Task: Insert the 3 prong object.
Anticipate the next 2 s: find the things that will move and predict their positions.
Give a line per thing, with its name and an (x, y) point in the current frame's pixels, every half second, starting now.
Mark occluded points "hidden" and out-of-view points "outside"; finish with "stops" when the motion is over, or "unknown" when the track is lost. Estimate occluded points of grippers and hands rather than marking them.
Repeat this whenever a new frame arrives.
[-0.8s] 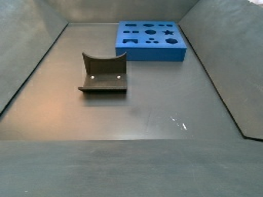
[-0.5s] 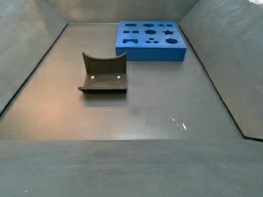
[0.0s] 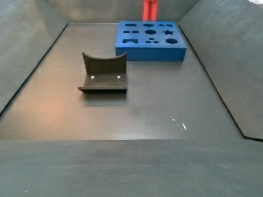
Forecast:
red three-prong peg: (152, 1) (149, 22) (150, 23) (151, 23) (152, 23)

